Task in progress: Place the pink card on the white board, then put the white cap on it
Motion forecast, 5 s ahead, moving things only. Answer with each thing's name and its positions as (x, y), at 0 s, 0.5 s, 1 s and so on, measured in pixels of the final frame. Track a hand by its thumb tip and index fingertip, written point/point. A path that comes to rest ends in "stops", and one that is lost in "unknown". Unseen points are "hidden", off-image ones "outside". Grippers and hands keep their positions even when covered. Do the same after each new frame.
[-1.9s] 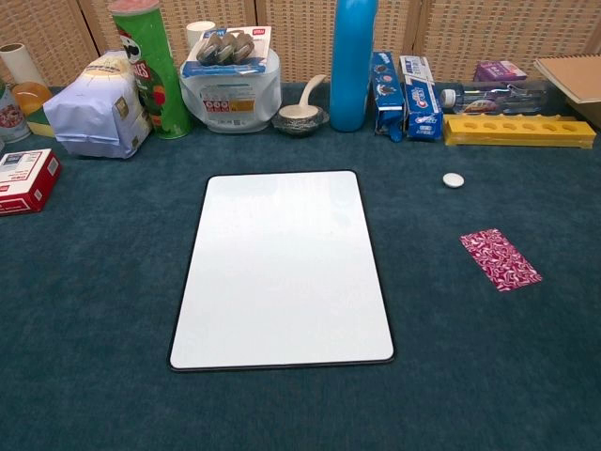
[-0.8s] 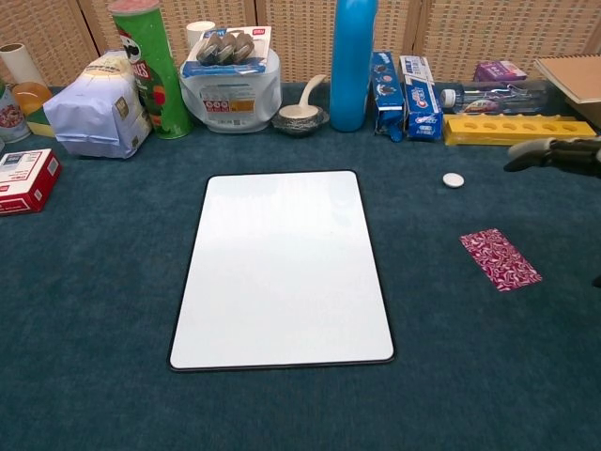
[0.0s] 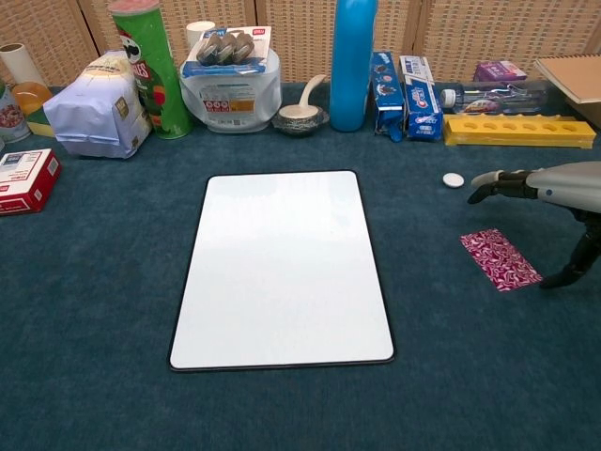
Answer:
pink patterned card: (501, 259) (501, 259) (501, 259) (501, 259) (499, 261) (494, 259) (462, 249) (371, 230) (323, 215) (316, 242) (316, 250)
robot hand: (542, 285)/(470, 201) (535, 281)/(469, 208) (527, 288)/(461, 216) (525, 288)/(466, 226) (524, 289)/(468, 233) (520, 285)/(468, 230) (491, 266)/(446, 219) (396, 249)/(360, 201) (339, 236)/(316, 189) (330, 252)/(302, 177) (374, 213)/(351, 157)

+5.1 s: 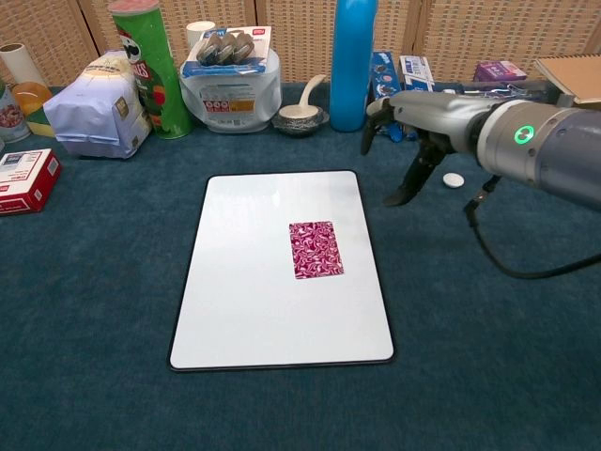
round white cap: (454, 179) (454, 179) (454, 179) (454, 179) (454, 179) (454, 179) (453, 181) (448, 177) (425, 177) (348, 203) (311, 234)
robot hand: (385, 202)/(363, 153) (446, 170)/(434, 148) (445, 174)/(434, 151) (449, 183)/(438, 163) (456, 186)/(444, 166) (458, 190)/(448, 172) (458, 191)/(451, 174) (453, 186)/(446, 169) (431, 187)/(423, 169) (356, 213)/(345, 193) (319, 244)/(308, 223)

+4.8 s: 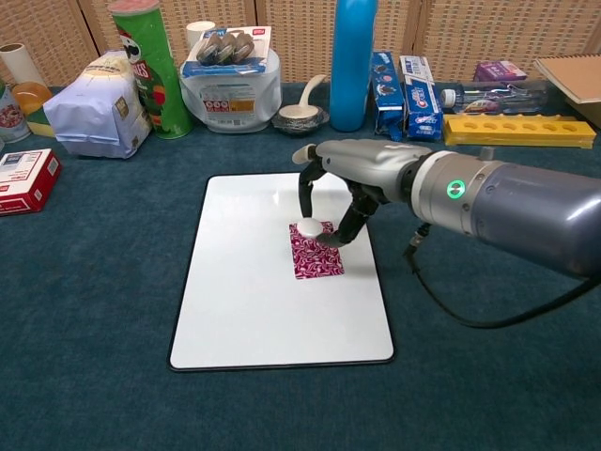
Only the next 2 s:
round white cap: (310, 227) (313, 243) (309, 247) stops
robot hand: (318, 238)/(307, 217) (320, 254)/(310, 233) (319, 256)/(301, 229) (353, 214)/(316, 141) (560, 158)/(516, 34)

